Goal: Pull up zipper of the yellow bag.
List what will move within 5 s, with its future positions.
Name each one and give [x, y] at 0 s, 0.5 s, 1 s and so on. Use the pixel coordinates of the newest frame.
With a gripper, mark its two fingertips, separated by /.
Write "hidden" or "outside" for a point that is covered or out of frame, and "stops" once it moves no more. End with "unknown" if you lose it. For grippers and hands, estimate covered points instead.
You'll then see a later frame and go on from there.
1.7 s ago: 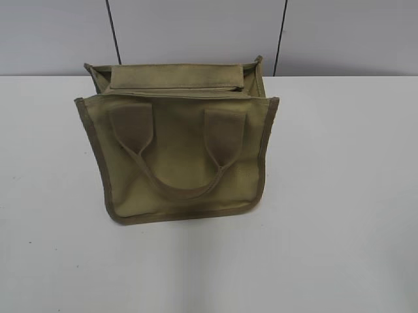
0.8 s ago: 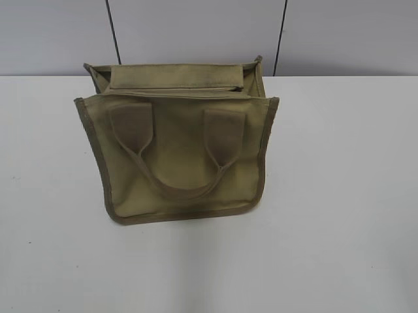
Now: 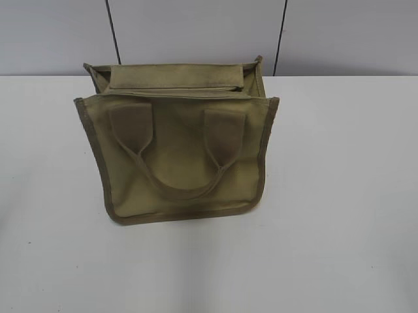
robot's left gripper: outside outside [82, 156]/[100, 167] [114, 144]/[124, 153] [125, 150]/[129, 154] [126, 147]/[126, 147] [116, 132]/[116, 132] [112, 136]/[118, 141] [117, 131]/[128, 140] [125, 133]/[130, 137] [117, 132]/[118, 133]

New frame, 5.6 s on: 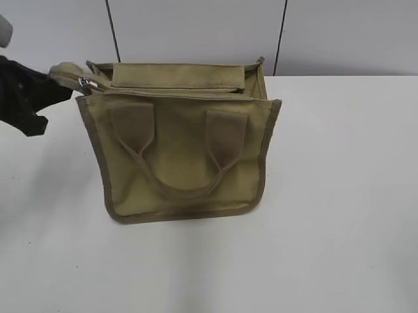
metal zipper pull: [85, 85] [86, 77] [87, 69] [88, 62] [88, 62] [87, 65] [87, 68] [86, 71] [86, 76] [105, 62] [137, 72]
robot's left gripper: [68, 93]/[68, 94] [68, 44]/[69, 45] [73, 49]/[74, 50] [75, 50]/[76, 50] stops
robot's right gripper: outside outside outside [358, 96]/[398, 95] [139, 48]/[171, 55] [82, 56]/[105, 63] [74, 66]/[94, 73] [82, 73]/[91, 77] [86, 79]/[87, 79] [108, 64]/[108, 64] [134, 80]/[134, 81]

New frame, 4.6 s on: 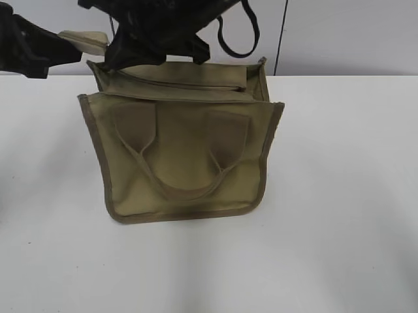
metal zipper pull: [107, 60] [141, 74] [181, 81] [226, 81] [242, 86] [238, 89] stops
robot's left gripper: [76, 51]/[77, 52] [76, 51]/[76, 52] [66, 49]/[67, 50] [65, 49]/[66, 50] [62, 49]/[66, 51] [33, 93]/[60, 98] outside/[23, 57] outside/[28, 147] outside outside outside
robot's right gripper: [112, 62]/[112, 62] [138, 83]/[138, 83] [177, 103]/[177, 103] [246, 101]/[246, 101] [255, 97]/[268, 94] [250, 52]/[290, 44] [308, 26]/[353, 14] [404, 146]/outside outside outside outside

